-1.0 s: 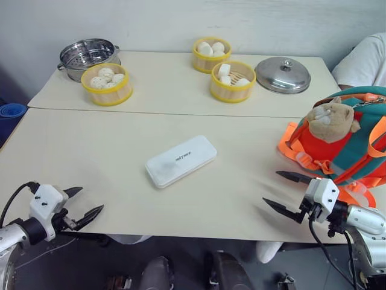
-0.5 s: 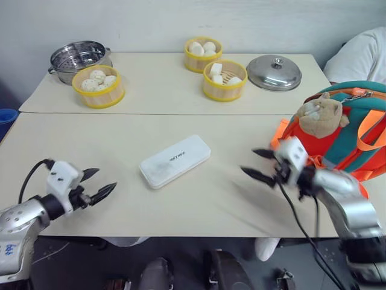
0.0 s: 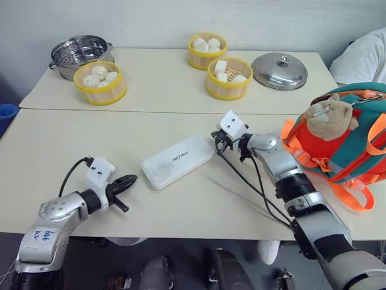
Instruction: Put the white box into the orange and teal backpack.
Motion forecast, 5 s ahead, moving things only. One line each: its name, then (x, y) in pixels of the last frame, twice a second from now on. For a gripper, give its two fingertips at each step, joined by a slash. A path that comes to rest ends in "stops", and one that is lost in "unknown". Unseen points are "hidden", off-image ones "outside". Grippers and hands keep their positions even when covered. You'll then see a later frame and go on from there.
white box: (178, 162) (182, 169) (189, 180) (191, 181) (193, 183) (196, 184) (195, 183) (189, 185) (191, 188) (182, 180) (147, 170)
orange and teal backpack: (345, 137) (345, 137) (345, 137) (345, 137) (345, 137) (345, 137) (345, 137) (345, 137) (349, 134) (337, 132) (270, 137)
beige plush zipper charm: (329, 119) (329, 119) (329, 119) (329, 119) (329, 119) (329, 119) (329, 119) (329, 119) (323, 109) (299, 100) (212, 123)
left gripper: (136, 176)/(138, 178) (145, 174)/(147, 176) (149, 178)/(150, 180) (150, 179)/(148, 181) (165, 175)/(158, 183) (178, 180)/(172, 186) (185, 183)/(180, 187) (176, 192)/(172, 187) (176, 194)/(173, 189) (170, 187)/(167, 183) (140, 176)/(137, 173)
right gripper: (211, 135)/(212, 133) (216, 161)/(217, 159) (231, 185)/(232, 183) (241, 185)/(242, 184) (239, 186)/(240, 184) (239, 190)/(239, 188) (247, 198)/(249, 196) (326, 216)/(359, 207) (320, 159)/(341, 154) (278, 137)/(289, 133) (215, 167)/(226, 159)

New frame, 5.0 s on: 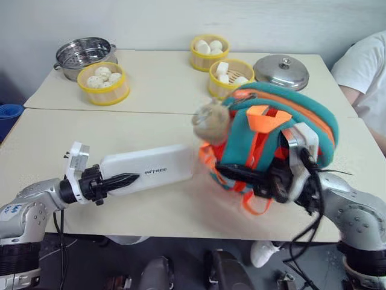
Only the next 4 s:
white box: (147, 170) (150, 131) (216, 138) hidden hidden hidden hidden hidden hidden
orange and teal backpack: (270, 137) (265, 152) (270, 150) (275, 145) (260, 141) (262, 136) (261, 134) (261, 132) (265, 130)
beige plush zipper charm: (212, 123) (234, 165) (223, 162) (226, 149) (217, 152) (217, 140) (203, 146) (189, 153) (189, 159)
left gripper: (140, 176)/(137, 173) (139, 144)/(136, 142) (207, 145)/(206, 139) (268, 141)/(268, 134) (200, 150)/(206, 125) (211, 155)/(212, 128) (198, 158)/(199, 138) (185, 161)/(185, 148) (168, 175)/(163, 159)
right gripper: (215, 167)/(226, 159) (254, 187)/(258, 181) (244, 184)/(249, 178) (238, 178)/(244, 173) (231, 169)/(237, 165) (229, 161)/(235, 157) (237, 156)/(242, 152) (245, 151)/(250, 148) (251, 157)/(256, 154)

